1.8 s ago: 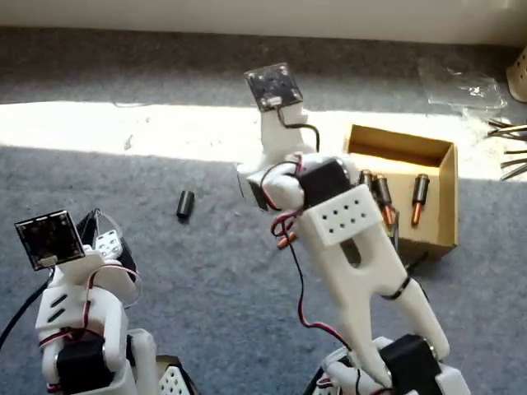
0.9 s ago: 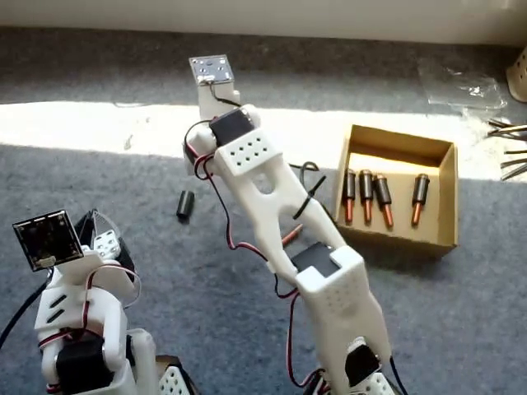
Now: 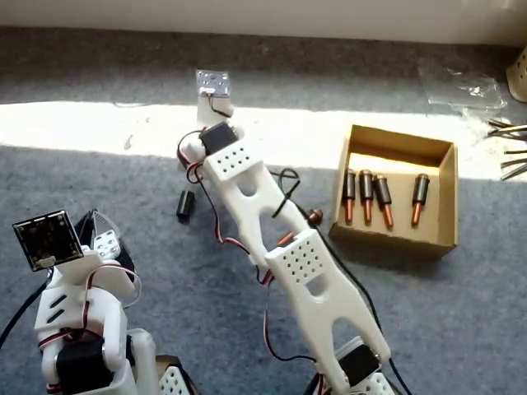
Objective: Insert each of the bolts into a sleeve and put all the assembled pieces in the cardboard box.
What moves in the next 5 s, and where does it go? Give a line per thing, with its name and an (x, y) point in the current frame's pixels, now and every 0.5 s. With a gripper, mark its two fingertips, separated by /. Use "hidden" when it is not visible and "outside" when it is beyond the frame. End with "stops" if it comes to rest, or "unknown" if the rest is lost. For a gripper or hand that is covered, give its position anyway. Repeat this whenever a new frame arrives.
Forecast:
black sleeve: (185, 205) (185, 205) (185, 205) hidden hidden hidden hidden hidden (289, 37) (329, 34) (375, 161)
left gripper: (91, 211)/(95, 210) (91, 211)/(95, 210) (91, 211)/(95, 210) (91, 211)/(95, 210) (91, 211)/(95, 210) (91, 211)/(95, 210) (92, 211)/(97, 210) (95, 209)/(100, 209) (106, 207)/(111, 206) (109, 207)/(114, 206) (133, 205)/(138, 204)
right gripper: (192, 181)/(216, 182) (178, 191)/(203, 193) (175, 193)/(199, 197) (175, 201)/(197, 205) (177, 204)/(194, 207) (178, 192)/(194, 194) (181, 148)/(197, 146) (222, 97)/(240, 93) (266, 46)/(292, 43) (310, 34)/(346, 27) (356, 161)/(395, 153)

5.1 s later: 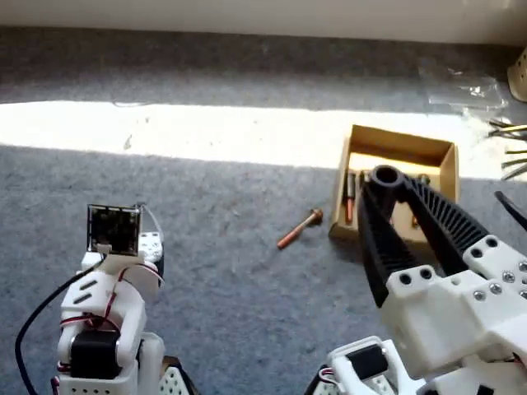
black sleeve: (385, 186) (358, 225) (366, 205) (369, 210) (372, 216) (373, 220) (377, 220) (386, 220) stops
left gripper: (137, 205)/(142, 204) (142, 205)/(147, 204) (145, 206)/(150, 205) (170, 210)/(175, 210) (195, 213)/(201, 216) (237, 218)/(245, 223) (284, 211)/(295, 223) (305, 206)/(318, 221) (304, 209)/(317, 224) (305, 213)/(317, 227) (311, 202)/(323, 215)
right gripper: (366, 186)/(405, 179) (342, 225)/(373, 216) (352, 201)/(379, 198) (356, 205)/(381, 203) (361, 210)/(383, 208) (363, 213)/(384, 212) (367, 213)/(387, 213) (375, 213)/(396, 215) stops

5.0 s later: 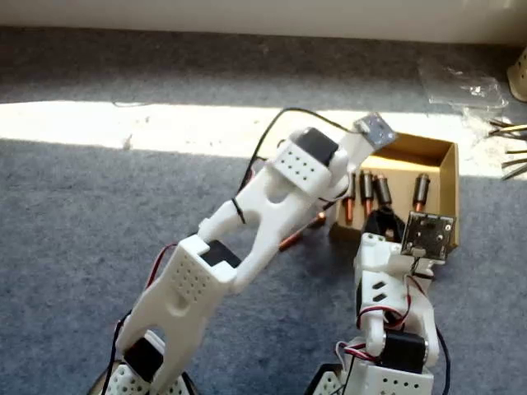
black sleeve: (385, 218) (385, 218) (385, 218) (385, 218) (385, 218) (385, 218) (385, 218) (374, 216) (348, 210) (302, 212) (260, 214)
copper bolt: (302, 231) hidden hidden hidden hidden hidden hidden hidden hidden (212, 177) hidden
left gripper: (311, 202)/(323, 215) (312, 215)/(323, 228) (311, 215)/(322, 228) (310, 215)/(322, 228) (310, 215)/(321, 228) (311, 217)/(320, 228) (313, 218)/(320, 226) (295, 203)/(303, 210) (250, 166)/(259, 172) (211, 154)/(223, 160) (192, 159)/(205, 165)
right gripper: (374, 211)/(394, 213) (374, 211)/(394, 213) (374, 211)/(394, 213) (374, 211)/(394, 213) (374, 211)/(394, 213) (374, 211)/(394, 213) (374, 211)/(394, 213) (363, 210)/(384, 210) (337, 205)/(358, 203) (291, 209)/(310, 201) (248, 213)/(267, 202)

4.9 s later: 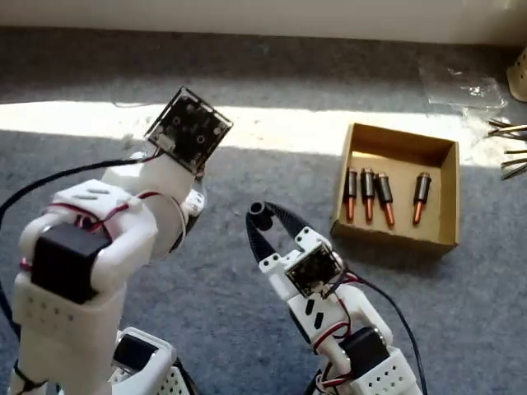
copper bolt: hidden (203, 167) (219, 164) (236, 161) (248, 161) (247, 171) (247, 179) (248, 183) (249, 187) (255, 201) (257, 207)
left gripper: (191, 160)/(203, 166) (194, 154)/(210, 158) (209, 150)/(227, 153) (224, 146)/(245, 148) (236, 145)/(258, 146) (232, 157)/(255, 158) (229, 167)/(253, 168) (231, 170)/(254, 171) (233, 174)/(255, 174) (241, 189)/(262, 191) (243, 191)/(268, 196)

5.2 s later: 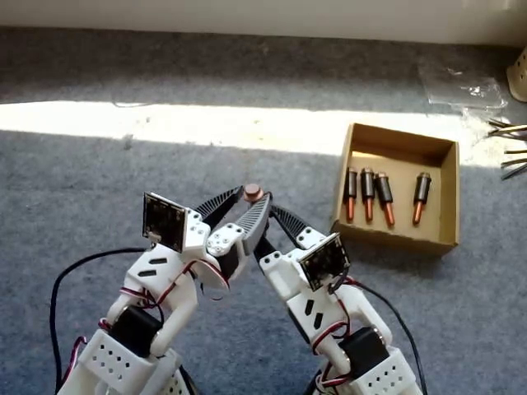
black sleeve: (260, 216) (266, 214) (272, 211) (314, 201) (365, 189) hidden hidden hidden hidden (399, 183) hidden
copper bolt: (258, 207) (265, 207) (272, 207) (314, 199) (365, 189) (401, 185) (405, 192) (407, 197) (406, 195) (399, 192) hidden
left gripper: (243, 188)/(270, 194) (213, 173)/(230, 176) (182, 158)/(190, 158) (177, 161)/(183, 161) (178, 169)/(183, 169) (179, 174)/(184, 174) (179, 173)/(184, 173) (179, 173)/(184, 173) (179, 173)/(184, 173) (179, 173)/(184, 173) (169, 171)/(174, 171)
right gripper: (249, 216)/(269, 206) (255, 211)/(275, 202) (261, 207)/(281, 197) (305, 198)/(324, 191) (358, 188)/(376, 185) (398, 182)/(414, 182) (400, 183)/(415, 184) (402, 183)/(417, 185) (401, 176)/(422, 178) (397, 167)/(416, 167) (390, 173)/(401, 172)

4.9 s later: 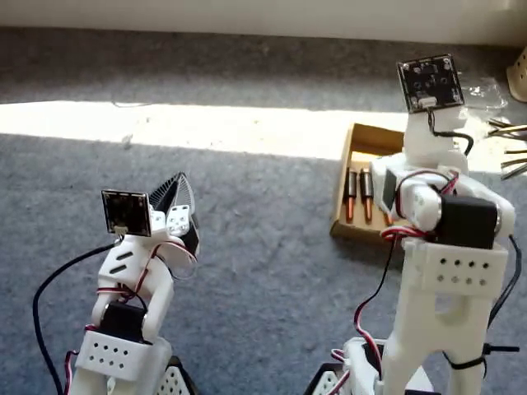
left gripper: (179, 173)/(184, 173) (133, 163)/(137, 163) (120, 164)/(125, 164) (119, 165)/(124, 165) (126, 166)/(131, 166) (135, 184)/(140, 184) (140, 196)/(145, 196) (142, 202)/(147, 201) (145, 216)/(150, 215) (148, 229)/(152, 229) (149, 238)/(154, 238)
right gripper: (392, 169)/(405, 168) (380, 188)/(386, 187) (383, 198)/(390, 197) (384, 208)/(390, 208) (382, 219)/(388, 218) (367, 227)/(373, 227) (358, 233)/(364, 232) (355, 238)/(361, 237) (355, 245)/(361, 244) (356, 252)/(361, 252) (356, 256)/(361, 256)

